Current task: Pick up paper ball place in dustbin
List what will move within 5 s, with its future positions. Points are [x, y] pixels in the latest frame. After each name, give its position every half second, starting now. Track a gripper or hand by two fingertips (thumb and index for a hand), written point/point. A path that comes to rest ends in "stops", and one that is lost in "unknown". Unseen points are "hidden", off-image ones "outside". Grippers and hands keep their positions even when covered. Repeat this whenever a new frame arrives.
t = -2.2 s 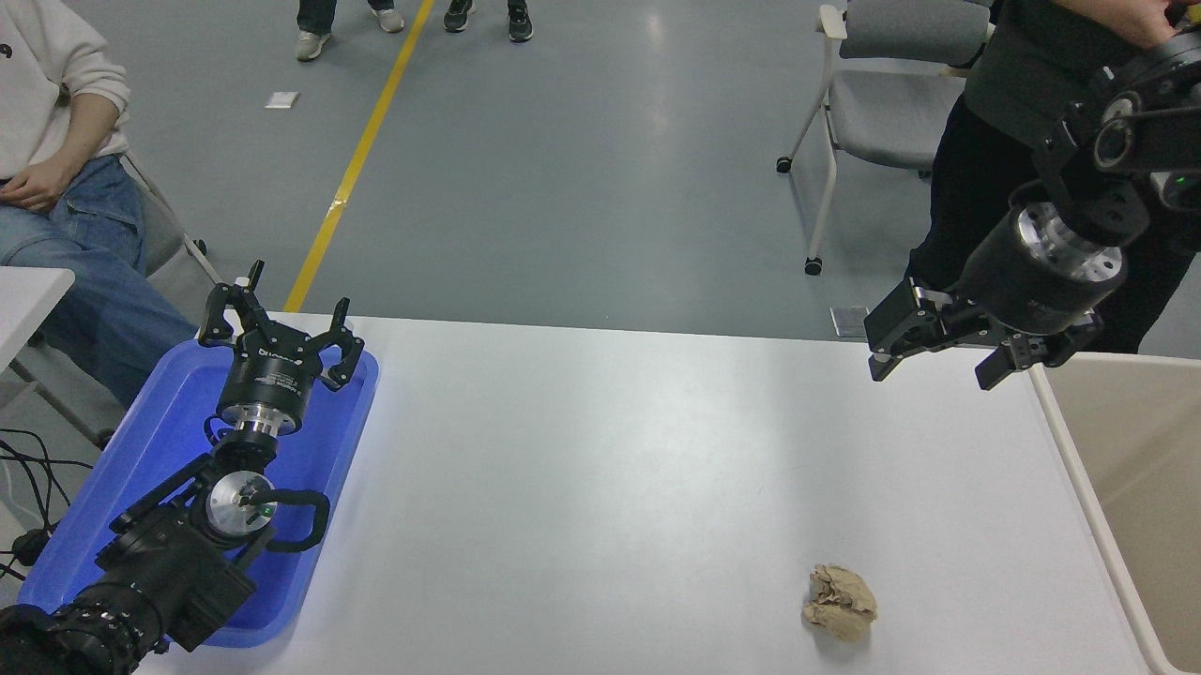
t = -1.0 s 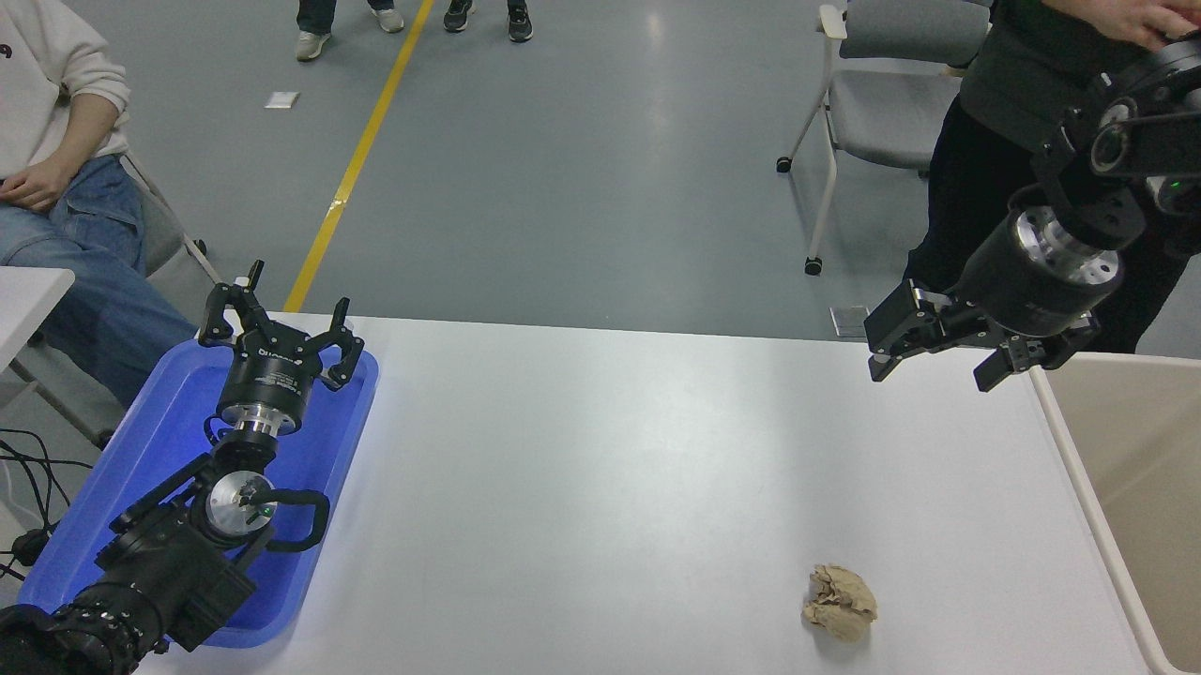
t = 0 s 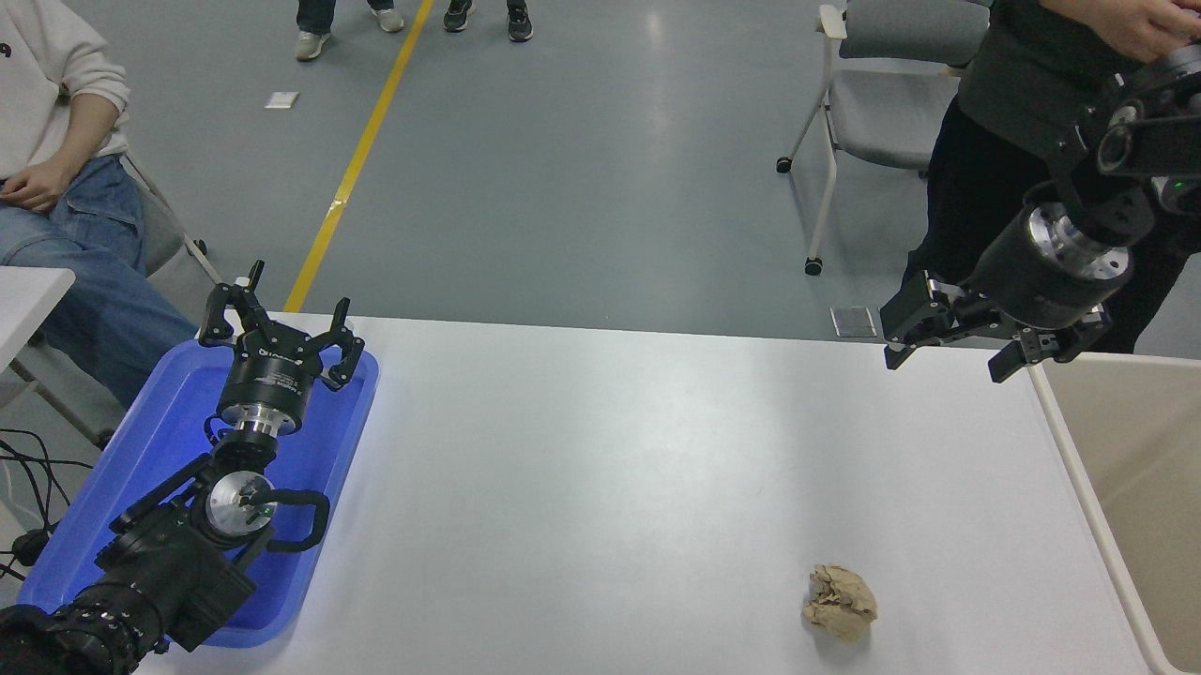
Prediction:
crumpled brown paper ball: [841, 602] [841, 602] [841, 602] [841, 602] [841, 602] [841, 602] [853, 584] [886, 489] [926, 379] [960, 303] [1070, 297]
human hand on the right: [1194, 9]/[1194, 41] [1188, 28]/[1190, 78] [1182, 25]/[1189, 67] [1186, 26]/[1195, 70] [1191, 24]/[1197, 77] [1190, 26]/[1195, 79] [1187, 20]/[1195, 65] [1182, 22]/[1193, 68] [1180, 27]/[1186, 76] [1182, 29]/[1184, 78] [1184, 33]/[1193, 74]
robot's right gripper: [896, 360]/[992, 373] [883, 441]/[971, 459] [830, 514]/[909, 531] [824, 561]/[902, 577] [818, 588]/[894, 606] [826, 596]/[874, 607] [856, 598]/[856, 598] [885, 515]/[885, 515] [929, 366]/[929, 366] [960, 308]/[960, 308] [1033, 294]/[1033, 294]

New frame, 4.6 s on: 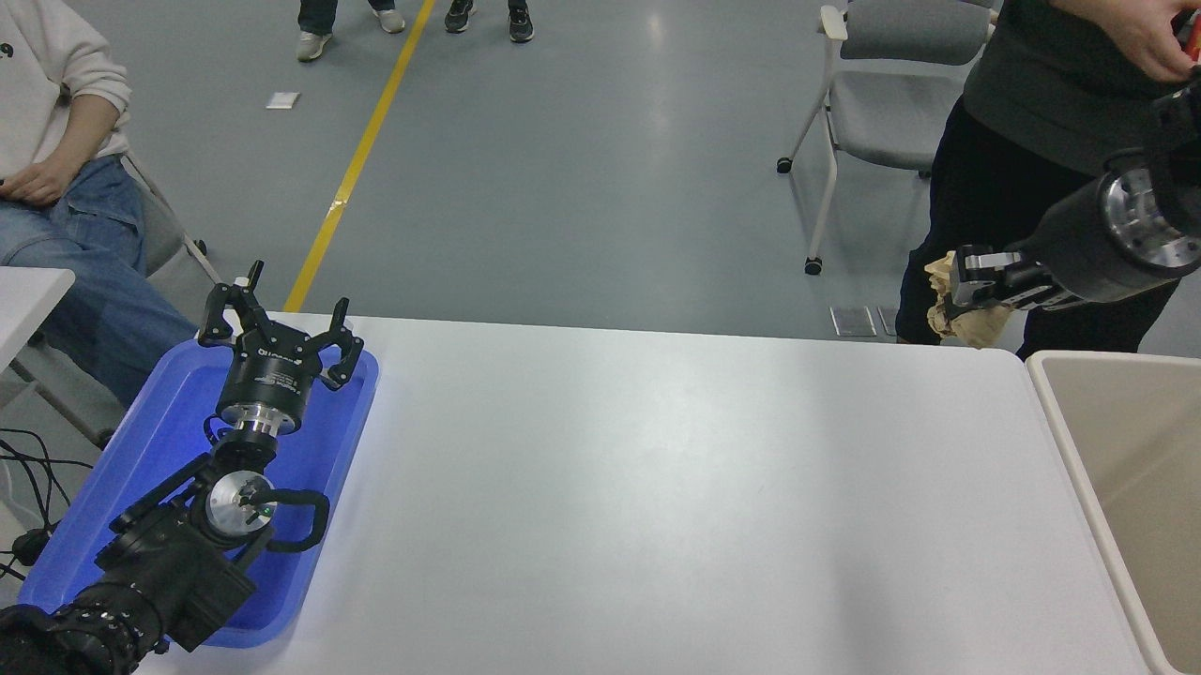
crumpled brown paper ball: [966, 300] [1100, 296] [1178, 294] hidden hidden hidden hidden hidden hidden hidden hidden
human hand on the right: [1182, 28]/[1192, 75] [1185, 34]/[1194, 74] [1189, 31]/[1196, 66] [1194, 24]/[1197, 61] [1194, 34]/[1191, 86] [1192, 77]/[1171, 121] [979, 127]/[953, 147] [1010, 187]/[990, 207] [982, 187]/[962, 202] [970, 189]/[950, 204] [966, 190]/[945, 205]
robot's right gripper: [966, 306]/[966, 306] [1075, 285]/[1075, 285] outside outside outside outside outside outside outside/[1197, 268] [1159, 57]/[1088, 136] [1047, 186]/[981, 244]

